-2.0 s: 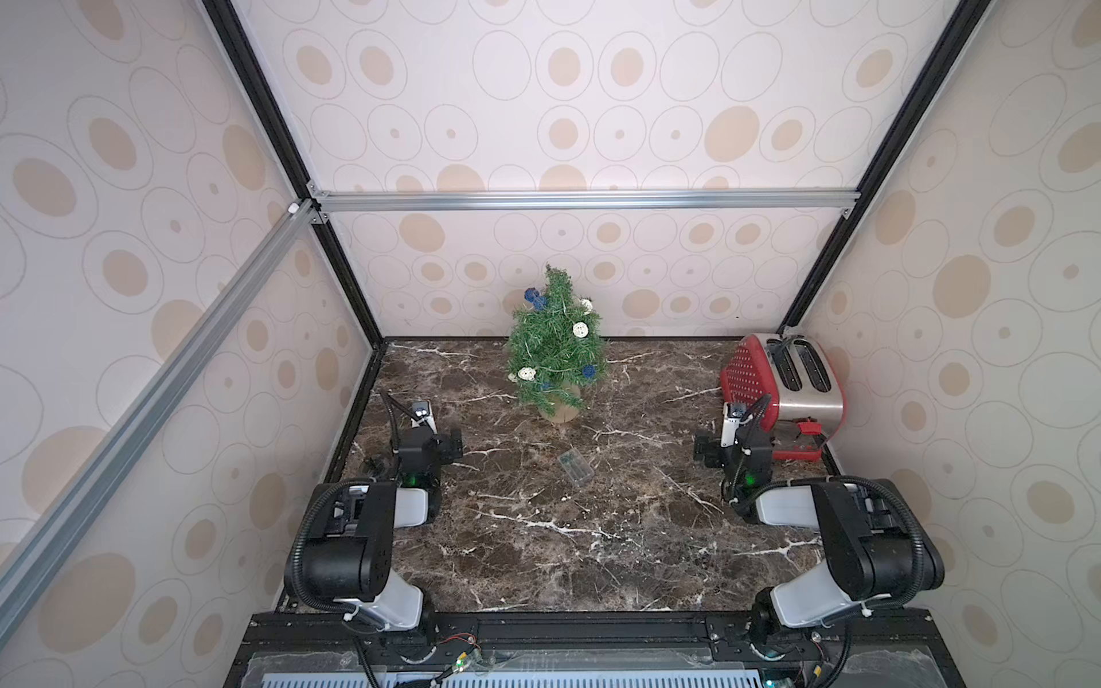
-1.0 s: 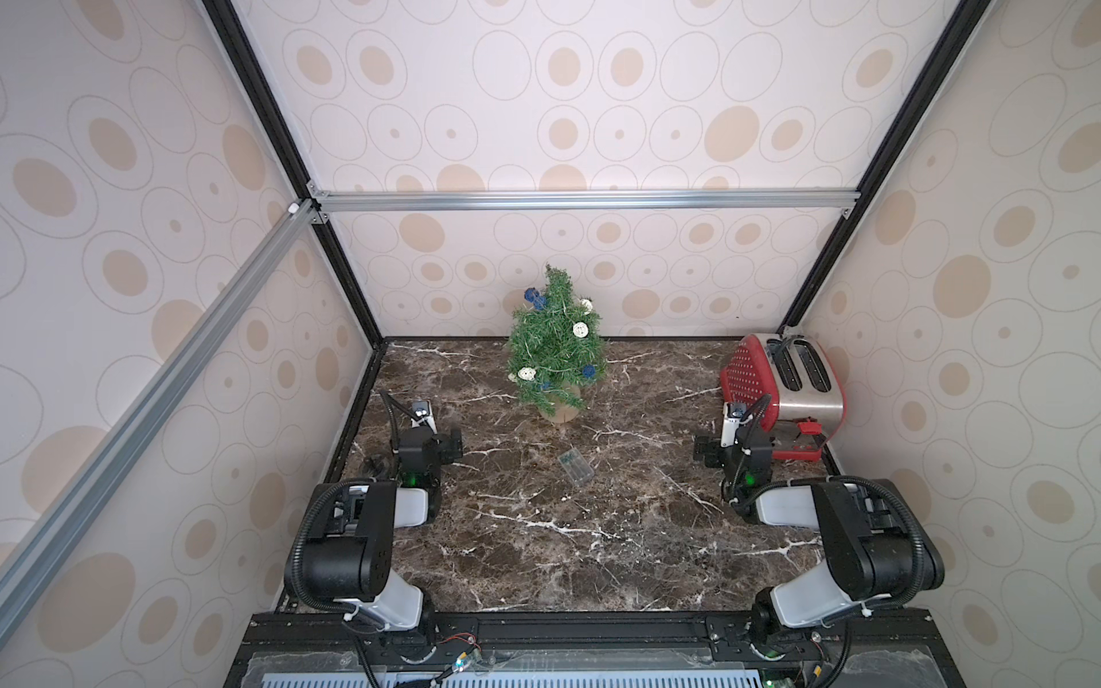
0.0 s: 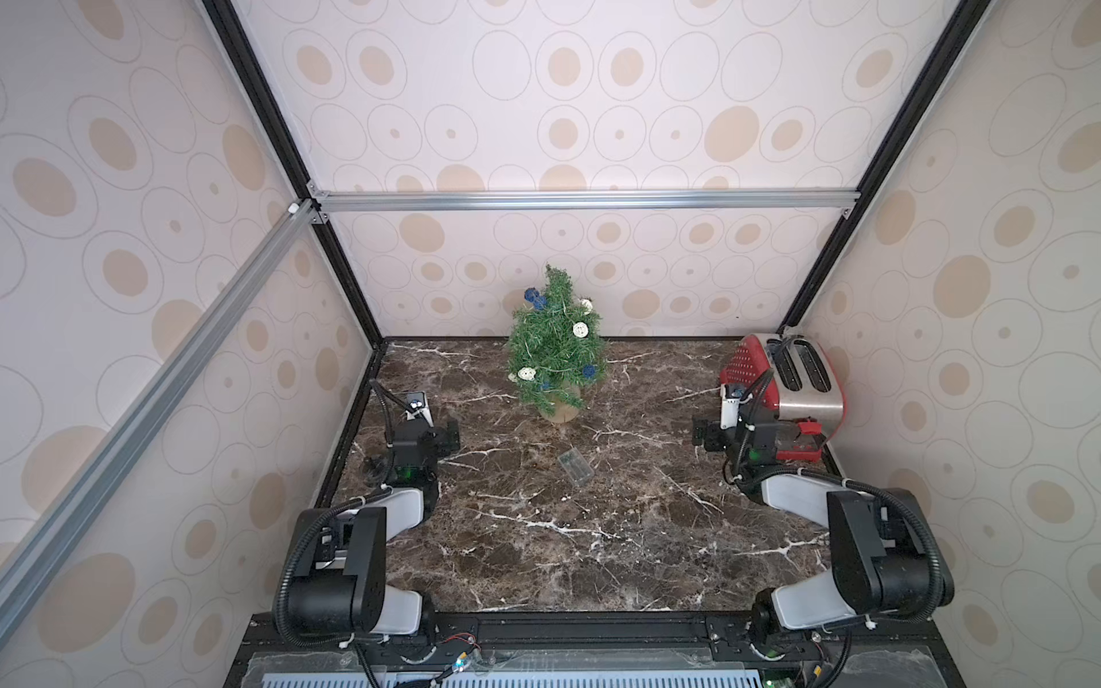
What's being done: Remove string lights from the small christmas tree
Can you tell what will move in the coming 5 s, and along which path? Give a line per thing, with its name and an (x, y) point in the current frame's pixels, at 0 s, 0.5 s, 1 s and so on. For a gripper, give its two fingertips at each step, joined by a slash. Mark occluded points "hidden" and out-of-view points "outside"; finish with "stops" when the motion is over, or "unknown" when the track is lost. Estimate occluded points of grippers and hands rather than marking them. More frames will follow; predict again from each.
small green christmas tree: (554, 349) (554, 349) (554, 349) (554, 349) (554, 349) (554, 349) (554, 351) (561, 375) (581, 413) stops
string lights with blue and white balls: (557, 351) (557, 351) (557, 351) (557, 351) (557, 351) (557, 351) (557, 351) (566, 377) (581, 415) stops
robot's left gripper: (403, 423)/(447, 418) (385, 408)/(432, 395) (403, 380)/(441, 360) (435, 389)/(460, 364) (480, 405)/(490, 386) (505, 380)/(512, 364) (540, 382)/(546, 371) (554, 401)/(559, 390) (574, 427)/(581, 416) (540, 432)/(557, 409) (505, 438)/(533, 411)
robot's right gripper: (694, 417)/(736, 416) (689, 394)/(730, 398) (670, 373)/(694, 391) (634, 383)/(647, 397) (593, 385)/(599, 396) (570, 376)/(573, 385) (560, 375)/(562, 383) (568, 400)/(570, 408) (579, 428)/(581, 436) (600, 418)/(606, 434) (631, 405)/(644, 422)

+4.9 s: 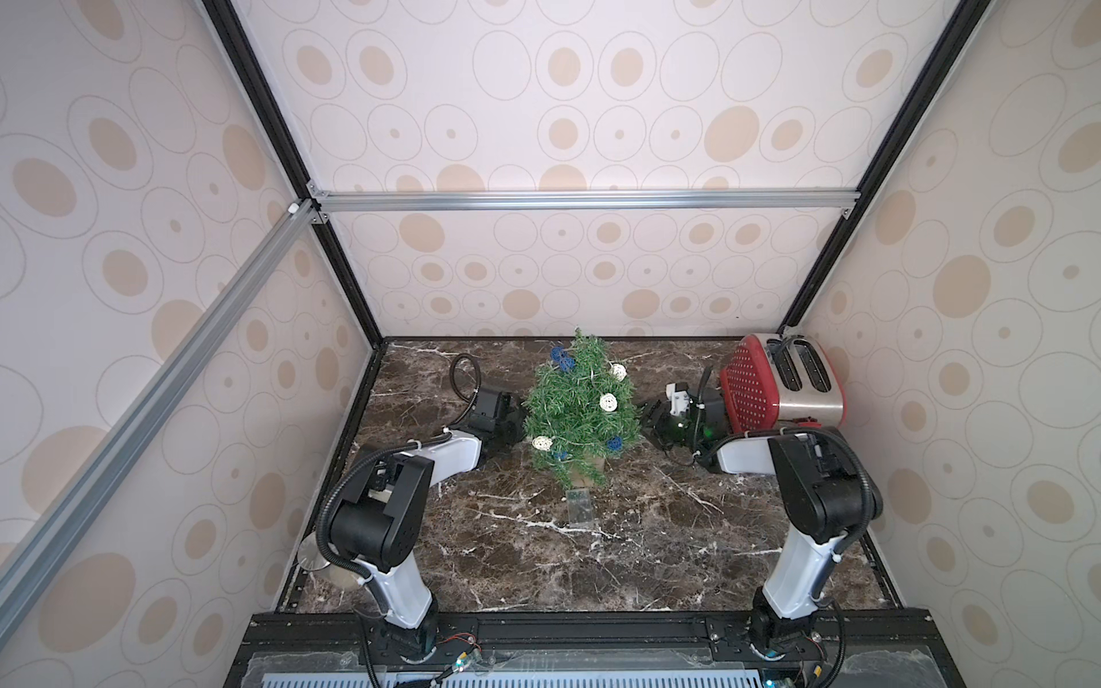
string lights with blue and white balls: (580, 415) (580, 415) (580, 415) (580, 415) (580, 415) (580, 413) (580, 405) (577, 396) (575, 401) (588, 409) (595, 381)
robot's left gripper: (512, 441)/(538, 414) (469, 425)/(500, 394) (439, 399)/(476, 369) (441, 360)/(482, 335) (446, 363)/(488, 339) (451, 364)/(493, 342) (468, 338)/(513, 322) (487, 336)/(530, 326) (465, 329)/(511, 318) (465, 330)/(511, 318) (474, 303)/(522, 295)
robot's right gripper: (625, 409)/(636, 427) (656, 393)/(673, 409) (636, 390)/(657, 391) (596, 410)/(617, 396) (594, 412)/(610, 401) (600, 404)/(611, 397) (604, 346)/(616, 339) (585, 305)/(596, 297) (557, 349)/(563, 336) (640, 352)/(651, 339) (663, 253)/(678, 249)

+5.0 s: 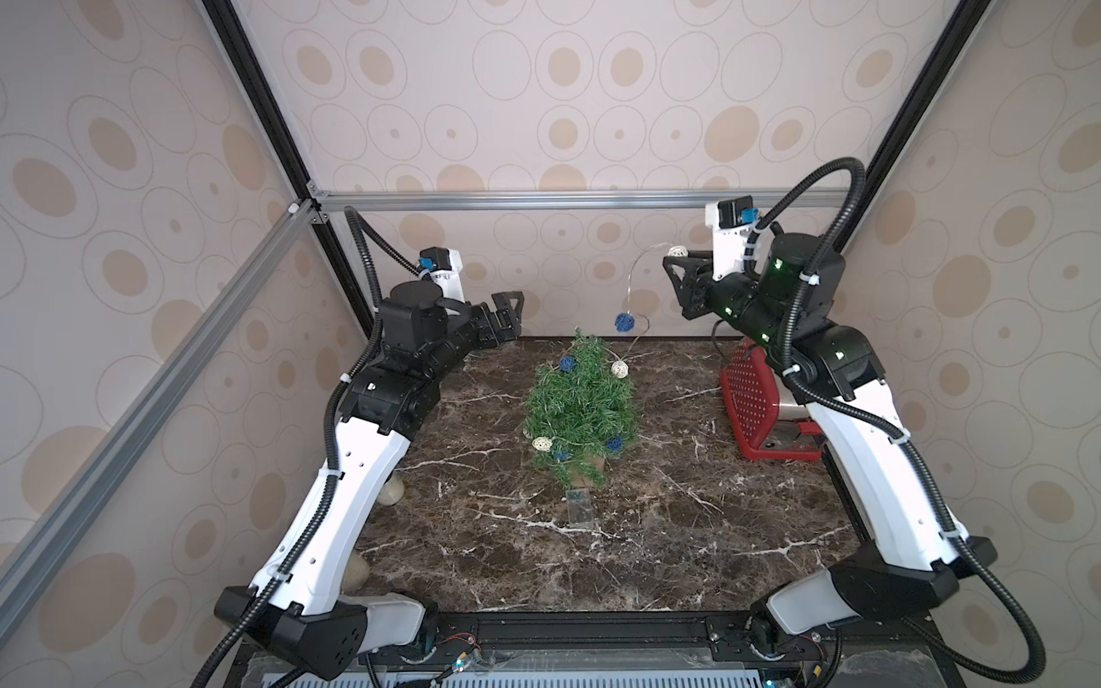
string lights with blue and white balls: (595, 382) (587, 363) (580, 361) (578, 356) (573, 356) (562, 359) (546, 372) (548, 377) (569, 395) (583, 406) (612, 412)
robot's left gripper: (472, 304)/(520, 296) (518, 282)/(559, 279) (555, 278)/(593, 283) (569, 276)/(598, 280) (575, 276)/(577, 277) (536, 264)/(537, 264) (517, 284)/(519, 284) (524, 288)/(526, 288) (582, 315)/(583, 316) (617, 313)/(619, 315) (662, 305)/(664, 306)
robot's right gripper: (665, 260)/(680, 256) (630, 203)/(642, 201) (611, 200)/(621, 199) (611, 184)/(619, 183) (611, 192)/(619, 192) (591, 229)/(599, 229) (580, 257)/(588, 257) (594, 262)/(601, 259) (605, 317)/(610, 311) (624, 377)/(630, 361) (623, 420)/(626, 389)

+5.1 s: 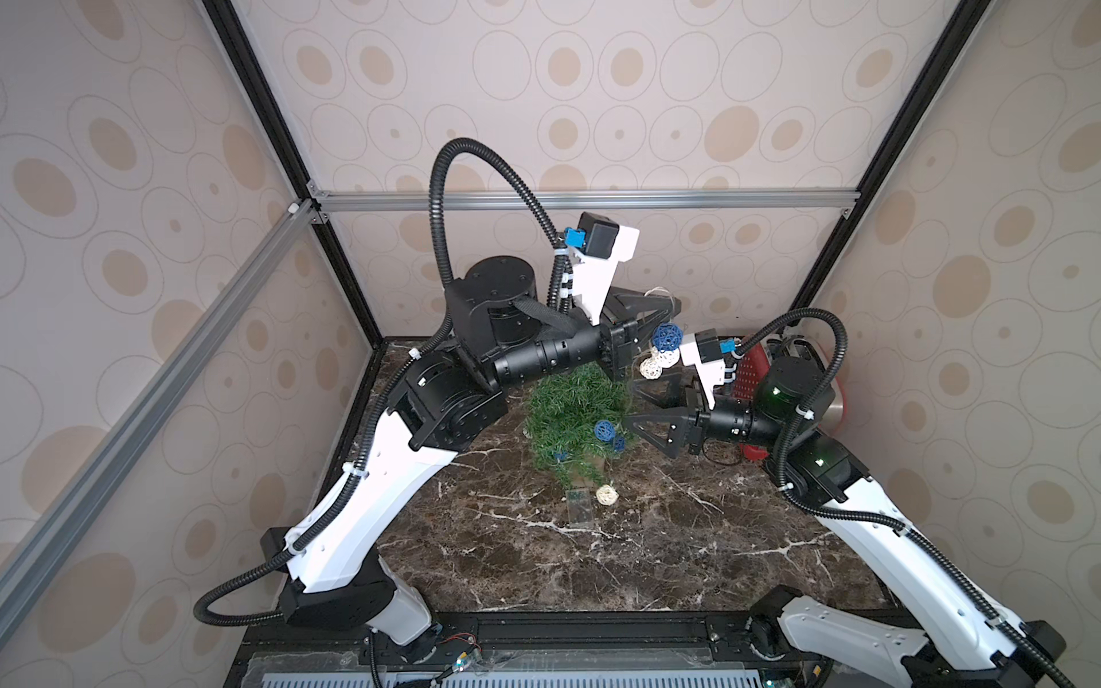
string lights with blue and white balls: (621, 413) (642, 415) (639, 415) (636, 415) (637, 412) (642, 409) (645, 397) (655, 369) (660, 331) (646, 317) (623, 304)
robot's left gripper: (678, 306)/(680, 307) (694, 309)/(695, 310) (691, 302)/(693, 303) (688, 301)/(690, 302) (687, 303)/(689, 304) (697, 294)/(699, 295) (686, 281)/(691, 284) (612, 261)/(674, 284) (543, 260)/(608, 282) (519, 243)/(570, 254) (565, 266)/(603, 279)
robot's right gripper: (623, 417)/(626, 386) (624, 405)/(627, 388) (631, 410)/(646, 381) (650, 408)/(676, 368) (648, 382)/(677, 340) (629, 379)/(643, 350) (635, 357)/(636, 355) (669, 276)/(671, 275) (695, 213)/(696, 212) (665, 178)/(666, 178) (658, 176)/(659, 176)

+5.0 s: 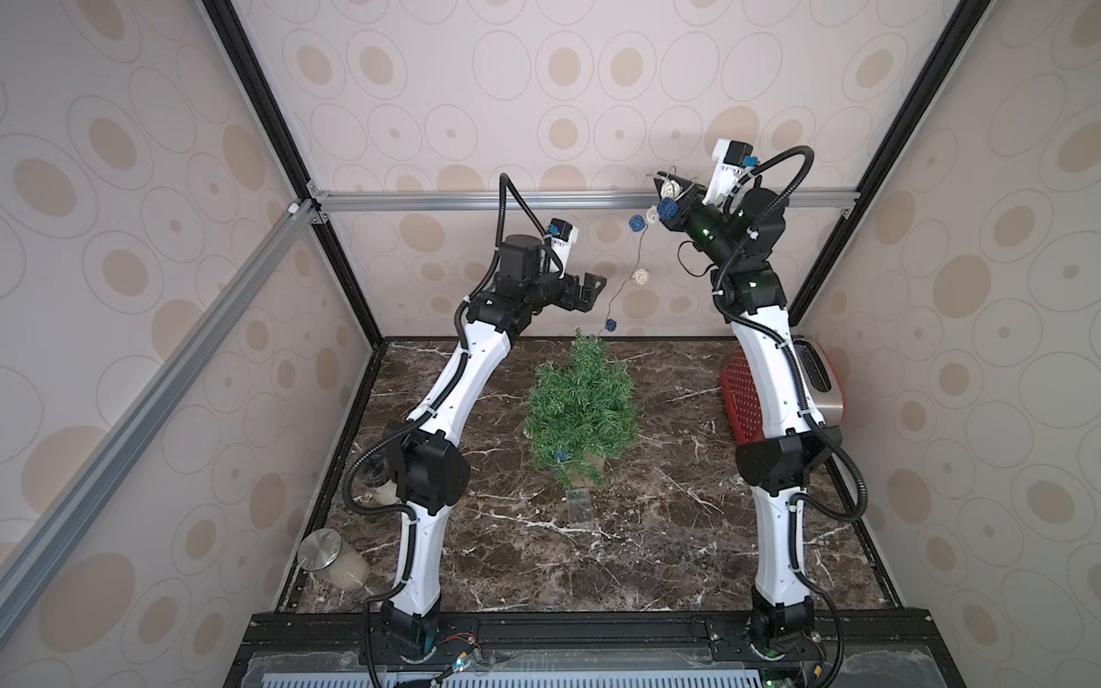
string lights with blue and white balls: (623, 304) (635, 306) (619, 310) (612, 311) (600, 312) (591, 315) (583, 316) (579, 310) (576, 305) (570, 303) (566, 299)
robot's left gripper: (565, 266)/(603, 279) (574, 276)/(608, 289) (584, 288)/(615, 302) (585, 300)/(615, 312) (588, 298)/(608, 305) (589, 288)/(590, 289) (566, 269)/(568, 269) (546, 241)/(547, 241) (530, 229)/(531, 229) (505, 222)/(506, 222) (499, 215)/(501, 215)
robot's right gripper: (658, 176)/(659, 176) (656, 172)/(657, 173) (643, 177)/(644, 178) (631, 180)/(632, 181) (610, 186)/(610, 186) (599, 204)/(599, 205) (602, 212)/(602, 213) (606, 225)/(607, 225) (612, 227)/(613, 228) (607, 240)/(608, 240) (608, 239)/(609, 239)

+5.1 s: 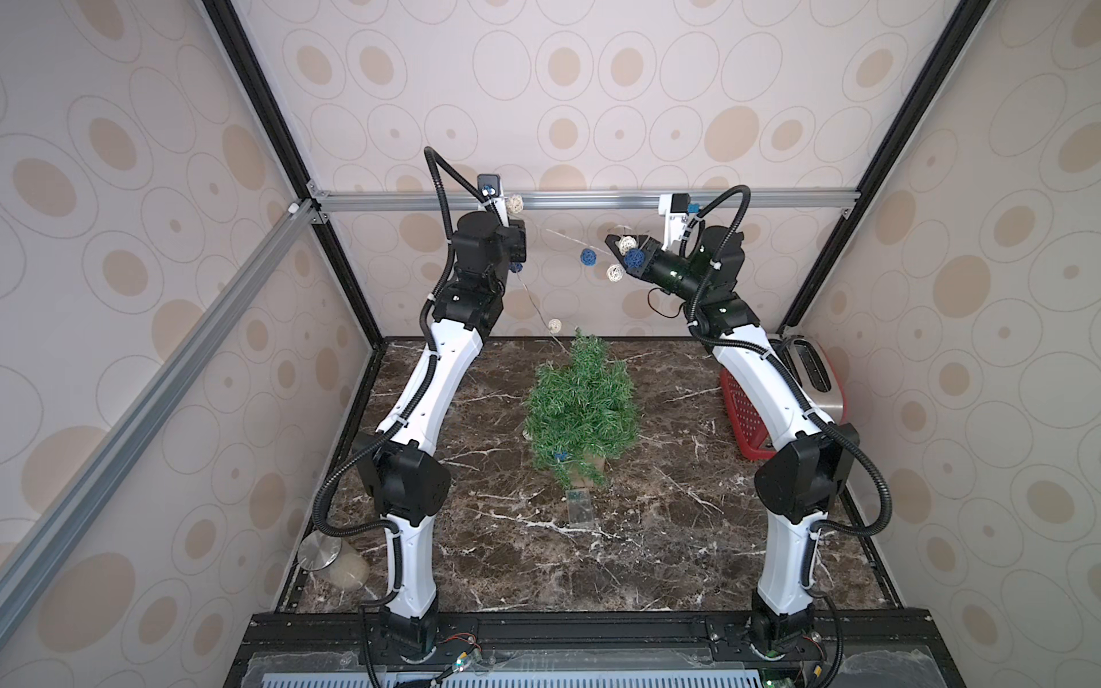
string lights with blue and white balls: (566, 298) (562, 298) (558, 298) (556, 301) (544, 309) (517, 343) (493, 373) (483, 388) (473, 404) (468, 419) (471, 427)
robot's left gripper: (498, 210)/(499, 210) (484, 210)/(486, 210) (471, 205)/(472, 205) (476, 210)/(478, 210) (456, 230)/(457, 230) (449, 182)/(451, 181) (435, 197)/(437, 197) (417, 219)/(419, 219) (415, 250)/(417, 250) (419, 269)/(422, 269) (437, 274)/(439, 274)
robot's right gripper: (608, 238)/(609, 238) (604, 240)/(604, 240) (599, 242)/(599, 242) (595, 254)/(596, 255) (588, 277)/(591, 277) (588, 286)/(593, 288) (584, 291)/(599, 295) (602, 271)/(621, 275) (621, 276)/(642, 278) (537, 364)/(552, 327) (464, 428)/(477, 392)

